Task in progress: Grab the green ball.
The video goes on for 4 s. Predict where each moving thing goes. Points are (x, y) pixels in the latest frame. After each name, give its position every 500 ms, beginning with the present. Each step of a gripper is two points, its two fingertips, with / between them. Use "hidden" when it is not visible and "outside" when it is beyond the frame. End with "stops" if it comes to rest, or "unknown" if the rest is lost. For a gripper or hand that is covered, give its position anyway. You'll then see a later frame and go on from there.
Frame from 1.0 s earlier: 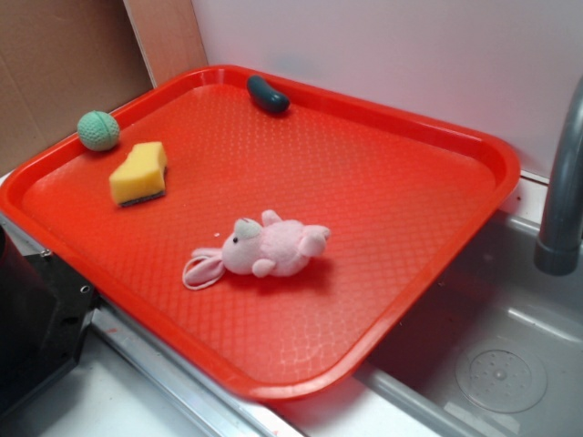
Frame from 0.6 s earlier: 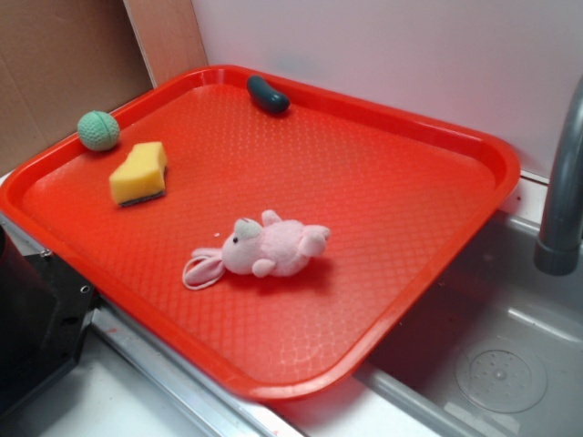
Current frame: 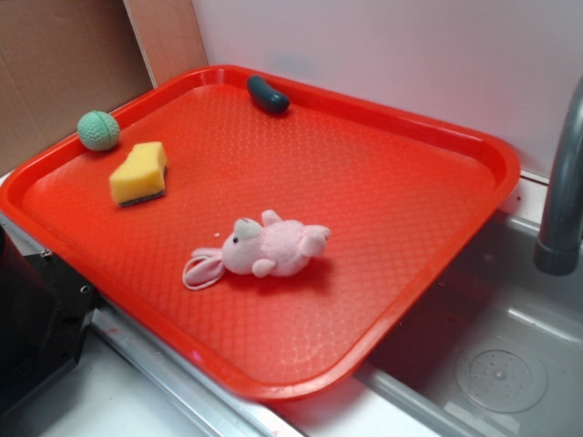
green ball: (98, 131) (98, 131) (98, 131) (98, 132) (97, 137) (100, 137) (102, 134) (123, 102) (144, 71)
robot's right gripper: outside (76, 33)/outside (89, 82)/(145, 45) (86, 117)/(134, 83) (89, 140)/(133, 109) (99, 142)/(130, 120) (104, 135)/(124, 122) (112, 112)/(128, 102) (143, 62)/(162, 56)

